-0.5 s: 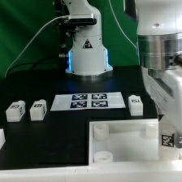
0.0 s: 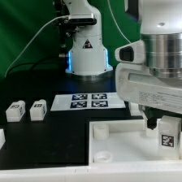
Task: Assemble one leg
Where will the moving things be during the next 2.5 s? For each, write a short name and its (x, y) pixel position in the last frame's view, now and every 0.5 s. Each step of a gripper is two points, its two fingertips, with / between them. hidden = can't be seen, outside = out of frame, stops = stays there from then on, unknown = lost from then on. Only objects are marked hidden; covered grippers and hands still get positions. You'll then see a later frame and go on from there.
gripper: (155, 128)/outside (156, 131)/outside (163, 131)/(176, 137) (170, 130)/(170, 138) (168, 129)/(167, 138) (172, 118)/(171, 135)

